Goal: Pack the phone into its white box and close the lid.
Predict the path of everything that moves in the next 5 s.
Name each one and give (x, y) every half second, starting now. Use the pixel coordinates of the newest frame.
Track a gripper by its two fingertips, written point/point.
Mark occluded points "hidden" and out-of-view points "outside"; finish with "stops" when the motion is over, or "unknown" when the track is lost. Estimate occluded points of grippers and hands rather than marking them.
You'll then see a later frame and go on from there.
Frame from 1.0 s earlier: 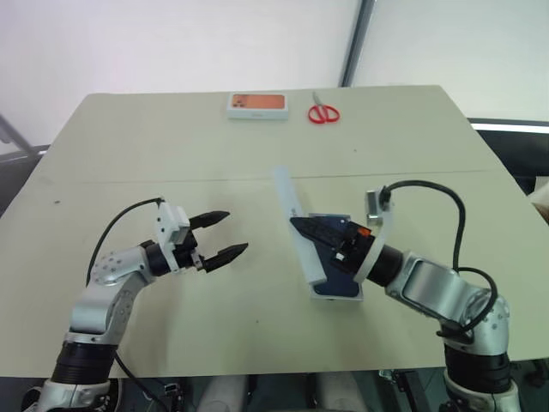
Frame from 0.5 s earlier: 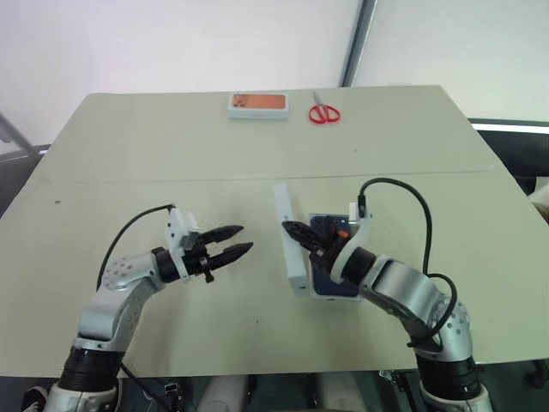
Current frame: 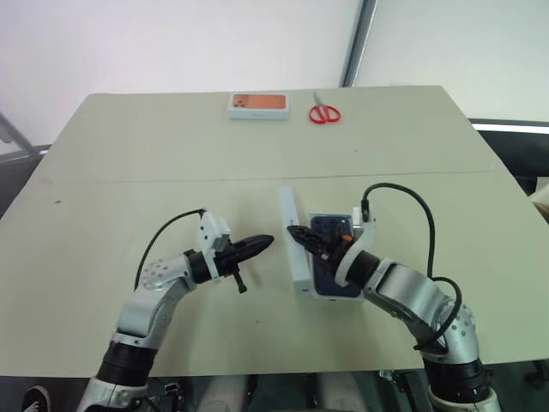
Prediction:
white box lid with blue phone picture: (295, 240) (309, 246) (318, 243) (318, 243) (323, 243) (339, 245) (343, 246) stops
left gripper: (274, 237)/(274, 239) (298, 239)/(298, 241) (321, 238)/(320, 240) (279, 222)/(278, 225) (298, 234)/(297, 237) (311, 240)/(310, 243) (314, 242)/(313, 244) stops
right gripper: (287, 227)/(292, 230) (335, 220)/(358, 215) (368, 215)/(383, 208) (356, 227)/(359, 226) (353, 233)/(354, 231) (365, 234)/(367, 233) (369, 236)/(372, 234) (368, 237)/(371, 236) (369, 238)/(371, 237) (371, 240)/(373, 238) (370, 243)/(372, 241)

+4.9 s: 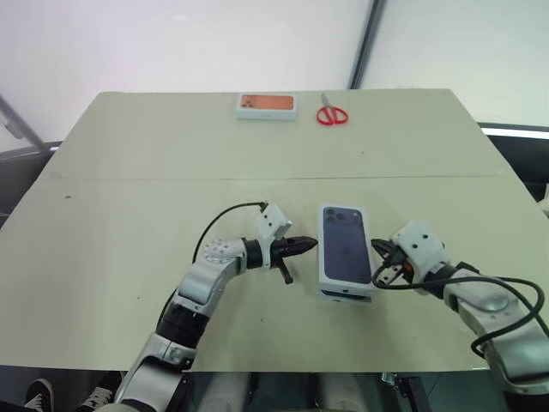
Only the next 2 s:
white box lid with blue phone picture: (346, 248) (343, 254) (341, 256) stops
left gripper: (318, 241)/(317, 243) (315, 247)/(314, 250) (312, 237)/(311, 239) (322, 242)/(321, 245) (328, 255)/(327, 257)
right gripper: (371, 241)/(373, 239) (368, 249)/(369, 247) (371, 239)/(374, 237) (355, 250)/(358, 247) (345, 265)/(347, 263)

